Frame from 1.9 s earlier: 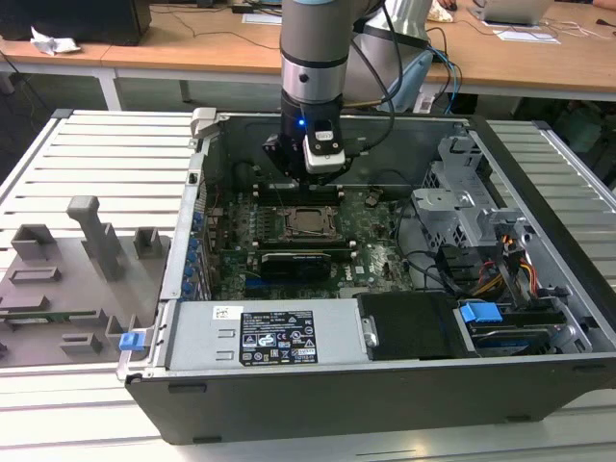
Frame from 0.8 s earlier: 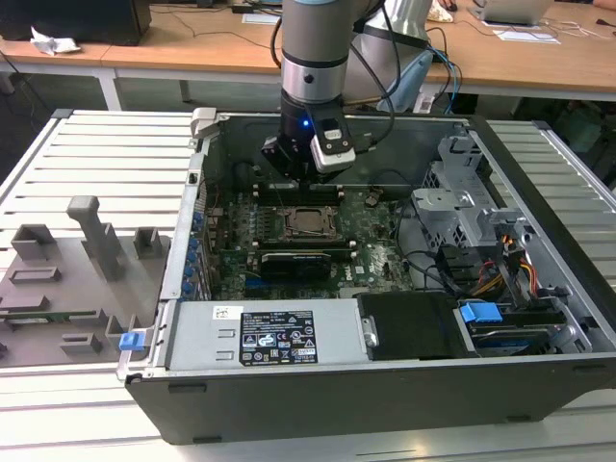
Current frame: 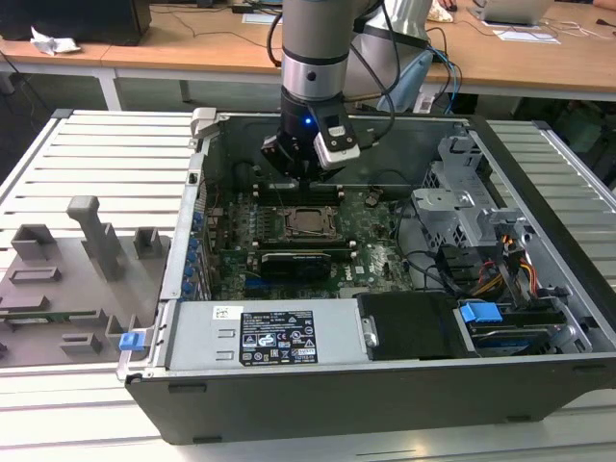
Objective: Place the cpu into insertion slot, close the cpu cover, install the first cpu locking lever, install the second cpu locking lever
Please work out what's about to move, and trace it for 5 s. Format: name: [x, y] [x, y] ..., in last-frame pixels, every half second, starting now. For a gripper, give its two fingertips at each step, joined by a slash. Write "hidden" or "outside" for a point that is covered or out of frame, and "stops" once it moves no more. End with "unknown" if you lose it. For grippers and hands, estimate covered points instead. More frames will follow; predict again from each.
gripper: [304, 198]/[304, 198] [304, 198]/[304, 198] [304, 198]/[303, 198] [304, 198]/[303, 198] [304, 198]/[303, 198] [303, 198]/[303, 198] [303, 198]/[302, 198] [300, 198]/[300, 198] [294, 198]/[293, 198] [287, 199]/[287, 199] [281, 199]/[280, 199]

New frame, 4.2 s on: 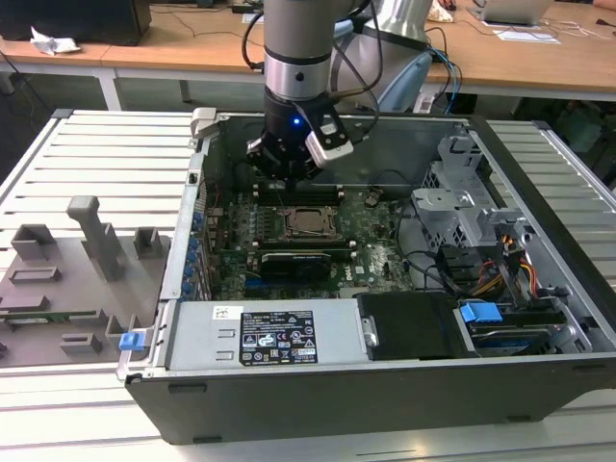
gripper: [290, 198]/[289, 198] [285, 199]/[285, 199] [278, 199]/[278, 199] [275, 198]/[275, 198] [274, 195]/[274, 195] [271, 195]/[271, 195] [267, 195]/[267, 195] [266, 195]/[265, 195] [262, 194]/[262, 194] [262, 190]/[261, 190] [264, 188]/[264, 188]

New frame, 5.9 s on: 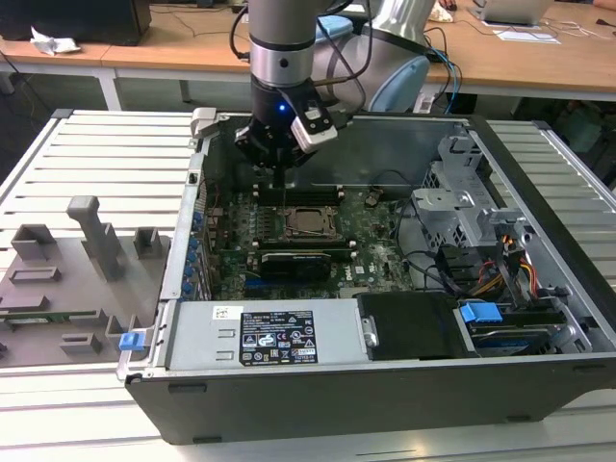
metal cpu locking lever: [285, 193] [287, 193] [292, 194] [299, 195] stops
gripper: [279, 187]/[278, 187] [283, 187]/[282, 187] [290, 187]/[289, 187] [293, 186]/[292, 186] [293, 185]/[293, 185] [293, 188]/[293, 188] [295, 188]/[294, 188] stops

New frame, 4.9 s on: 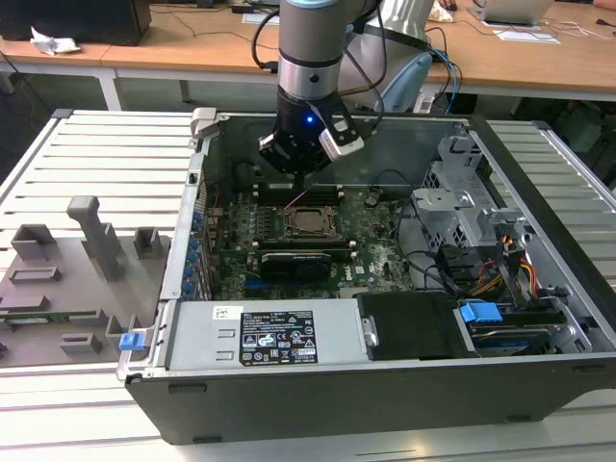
gripper: [298, 190]/[298, 190] [299, 190]/[299, 190] [300, 191]/[299, 191] [302, 193]/[302, 193] [305, 194]/[305, 195] [309, 195]/[308, 195] [310, 195]/[309, 195] [311, 196]/[311, 196] stops

